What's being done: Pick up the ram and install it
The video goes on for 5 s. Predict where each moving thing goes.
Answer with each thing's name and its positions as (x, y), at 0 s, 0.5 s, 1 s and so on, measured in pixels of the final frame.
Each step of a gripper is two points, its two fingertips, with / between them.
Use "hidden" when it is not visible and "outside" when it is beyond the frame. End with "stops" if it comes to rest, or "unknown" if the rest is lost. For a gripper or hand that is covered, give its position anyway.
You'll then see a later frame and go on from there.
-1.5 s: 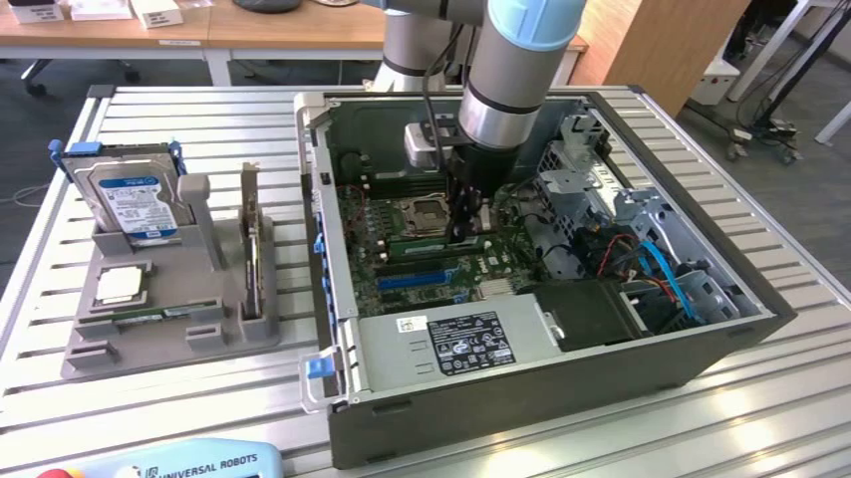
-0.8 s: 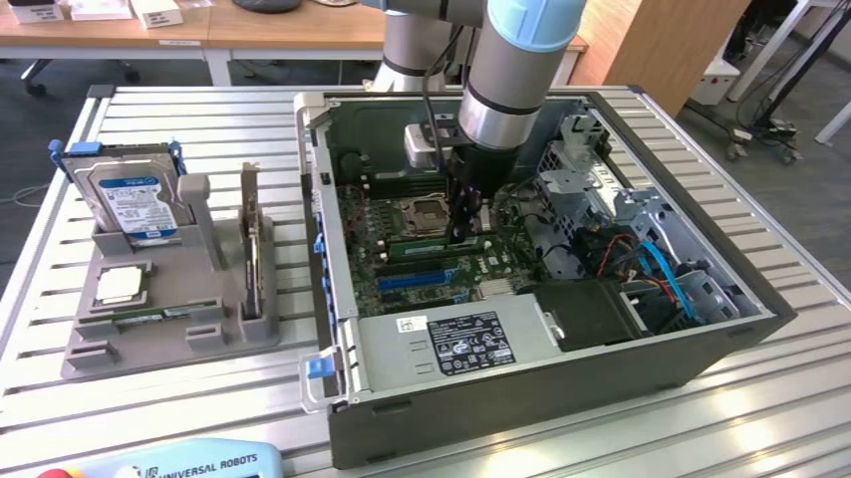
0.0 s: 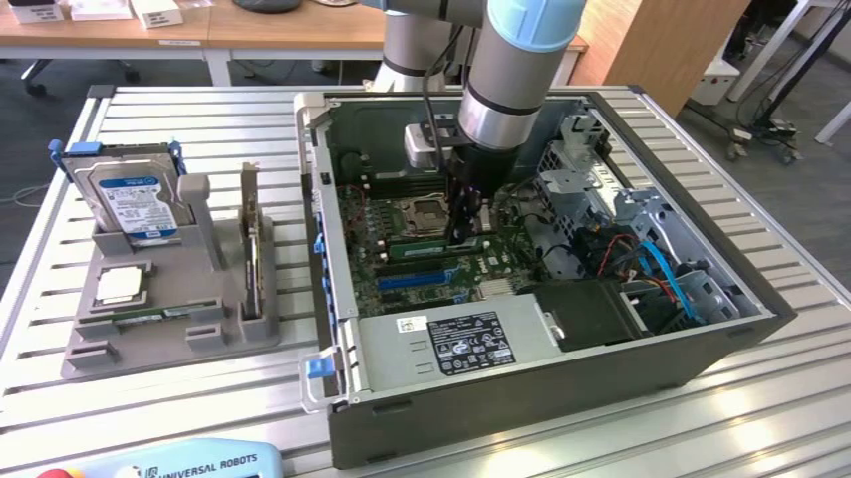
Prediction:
gripper: (452, 238)/(454, 243) (453, 234)/(455, 239) (455, 226)/(457, 231) (457, 219)/(459, 225) (458, 216)/(460, 222) (458, 216)/(460, 222) (458, 216)/(460, 222) (459, 218)/(459, 219) stops

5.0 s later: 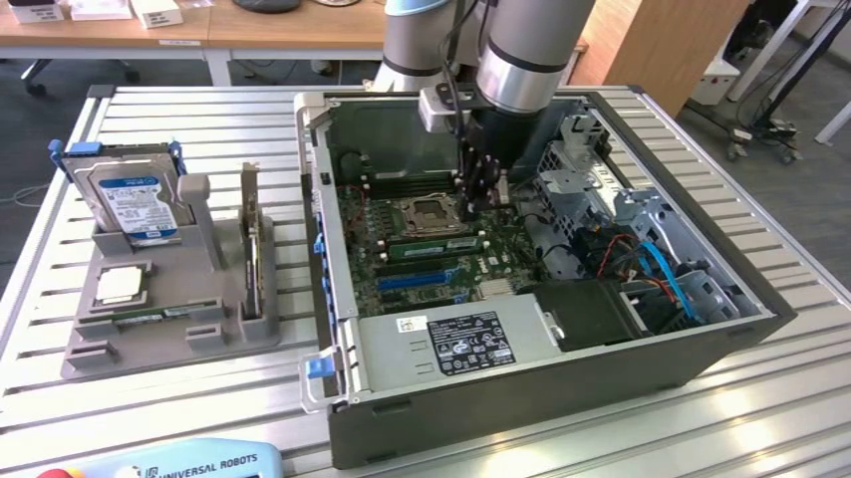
gripper: (465, 218)/(465, 218) (475, 217)/(475, 217) (483, 216)/(483, 216) (487, 216)/(487, 216) (487, 217)/(487, 217) (486, 219)/(486, 219) stops

